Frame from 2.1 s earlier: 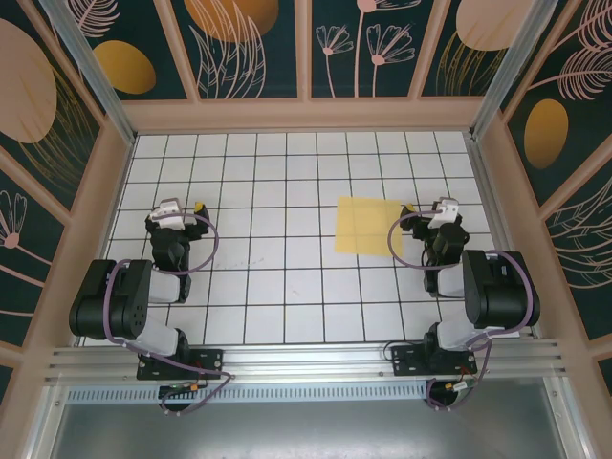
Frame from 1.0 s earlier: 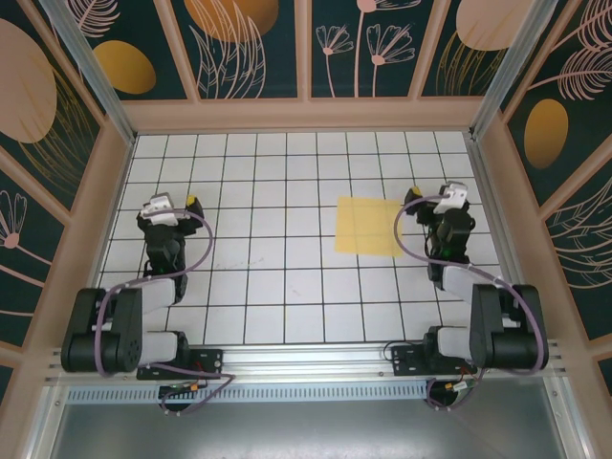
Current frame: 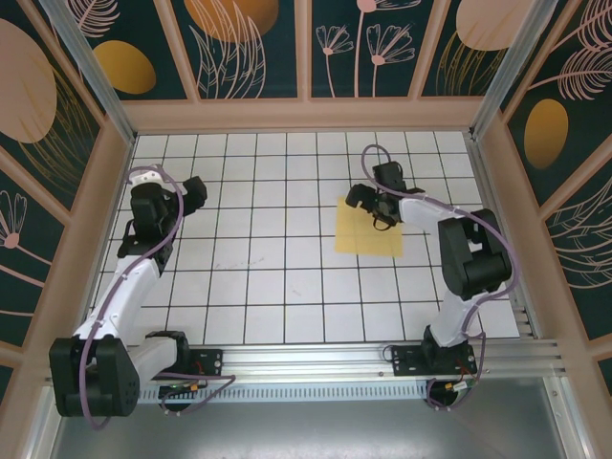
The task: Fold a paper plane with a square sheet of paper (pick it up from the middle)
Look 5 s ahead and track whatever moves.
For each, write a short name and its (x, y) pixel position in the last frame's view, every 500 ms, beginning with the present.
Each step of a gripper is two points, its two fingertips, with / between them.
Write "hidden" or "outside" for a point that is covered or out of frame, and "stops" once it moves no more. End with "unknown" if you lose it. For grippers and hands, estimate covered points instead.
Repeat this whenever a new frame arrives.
yellow paper sheet: (369, 227) (361, 227) (328, 252) (328, 252) (328, 252) (316, 246) (300, 237) (290, 232) (298, 237) stops
robot's left gripper: (164, 195)/(194, 181) (168, 198)/(198, 185) (168, 198)/(198, 185) (169, 199)/(199, 186) (171, 202)/(201, 189) (171, 203)/(201, 190) (175, 203)/(204, 190) (201, 213)/(223, 200) (218, 219)/(239, 207) (253, 228)/(266, 217) (280, 240)/(288, 233)
robot's right gripper: (354, 200)/(381, 212) (339, 210)/(368, 218) (303, 247)/(333, 239) (314, 256)/(343, 244) (316, 256)/(343, 244) (319, 254)/(341, 244) (309, 246)/(314, 245) (290, 229)/(295, 230) (301, 234)/(314, 235) (308, 229)/(321, 231) (306, 230)/(319, 232)

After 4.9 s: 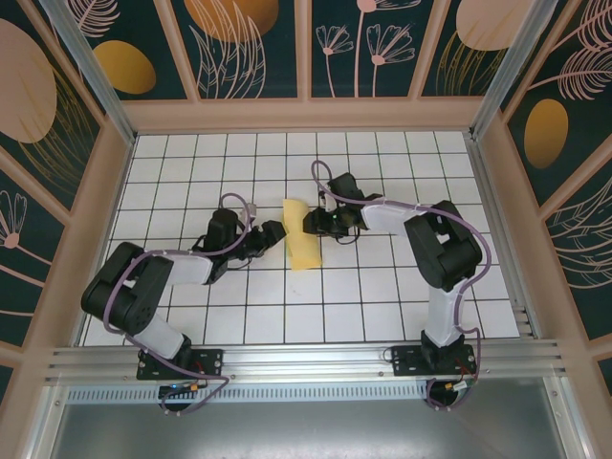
robot's left gripper: (277, 239)/(287, 231) (291, 237)/(295, 232) (295, 230)/(295, 229) (305, 222)/(305, 222) (296, 235)/(297, 235) (293, 239)/(293, 239) (289, 239)/(295, 233) (272, 230)/(281, 223) (261, 225)/(272, 218) stops
robot's right gripper: (306, 229)/(319, 232) (305, 229)/(318, 232) (319, 220)/(331, 223) (322, 228)/(330, 231) (321, 225)/(335, 228) (306, 229)/(320, 230) (309, 231)/(319, 231) stops

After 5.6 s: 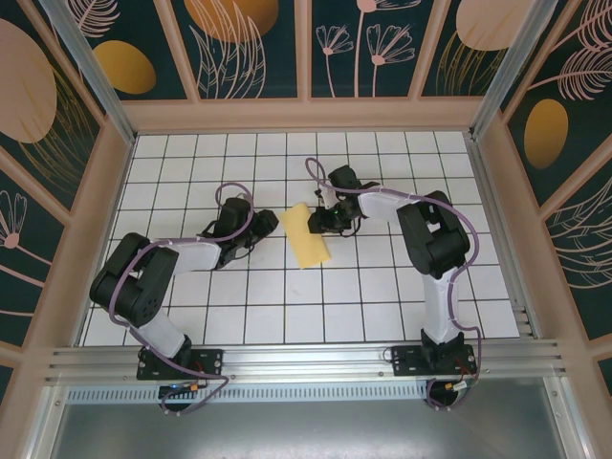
robot's left gripper: (265, 226)/(274, 219) (276, 227)/(284, 222) (291, 228)/(295, 225) (295, 230)/(299, 228) (295, 232)/(299, 230) stops
robot's right gripper: (312, 231)/(320, 231) (312, 232)/(320, 231) (312, 232)/(319, 232) (311, 232)/(319, 232) (311, 232)/(319, 232) (317, 221)/(329, 222) (308, 226)/(308, 226) (308, 239)/(309, 239) (314, 243)/(314, 243) (329, 252)/(330, 252) (312, 244)/(312, 244)

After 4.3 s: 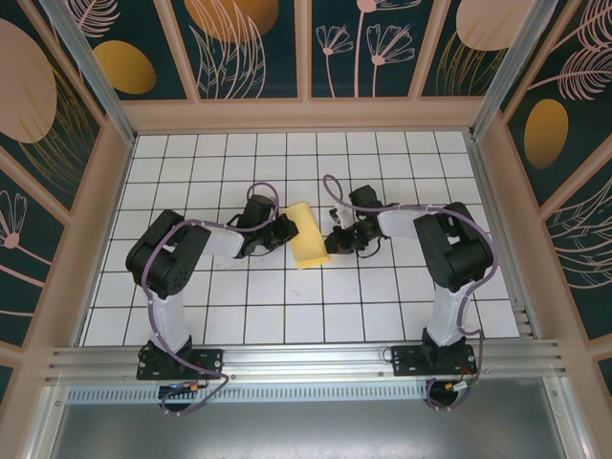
robot's right gripper: (326, 251)/(326, 251) (319, 237)/(319, 237) (316, 252)/(316, 252) (325, 257)/(325, 257) (308, 227)/(308, 227) (316, 226)/(316, 226) (310, 216)/(310, 216) (311, 212)/(311, 212) (319, 197)/(319, 197) (310, 222)/(311, 222) (320, 245)/(320, 245)

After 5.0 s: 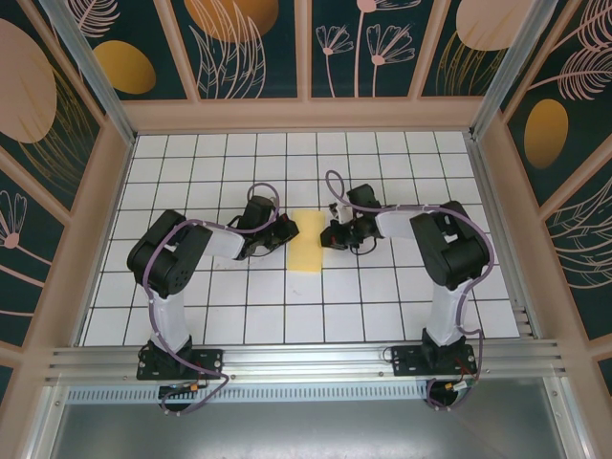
yellow paper sheet: (305, 241) (305, 241) (305, 242) (304, 237) (294, 233) stops
robot's left gripper: (296, 232)/(297, 232) (296, 232)/(297, 232) (297, 232)/(297, 232) (292, 225)/(298, 222) (263, 223)/(273, 218) (270, 235)/(271, 234) (292, 238)/(292, 238) (293, 246)/(294, 246) (297, 245)/(297, 245) (295, 250)/(295, 250) (293, 253)/(293, 253)
robot's right gripper: (320, 244)/(320, 244) (311, 247)/(312, 247) (319, 267)/(319, 267) (317, 264)/(317, 264) (292, 258)/(292, 258) (296, 229)/(297, 230) (300, 233)/(301, 233) (300, 236)/(300, 237) (300, 237)/(300, 237) (300, 237)/(300, 237) (318, 218)/(318, 218)

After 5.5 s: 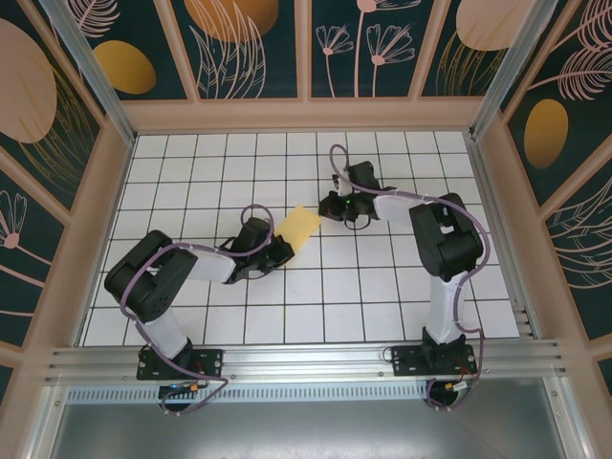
yellow paper sheet: (292, 236) (292, 236) (292, 236) (292, 236) (292, 236) (292, 236) (292, 236) (292, 236) (292, 237) (297, 241) (302, 245)
robot's left gripper: (292, 254)/(293, 253) (295, 248)/(295, 248) (304, 238)/(305, 237) (304, 242)/(304, 242) (299, 253)/(299, 253) (292, 263)/(293, 263) (283, 272)/(284, 272) (244, 236)/(253, 232) (217, 240)/(242, 224) (220, 240)/(246, 224) (252, 244)/(272, 231)
robot's right gripper: (319, 212)/(319, 212) (308, 228)/(308, 228) (308, 228)/(308, 228) (308, 228)/(309, 228) (309, 228)/(309, 228) (309, 228)/(309, 228) (309, 227)/(309, 227) (292, 228)/(294, 228) (274, 240)/(276, 240) (289, 258)/(291, 257) (302, 227)/(314, 227)

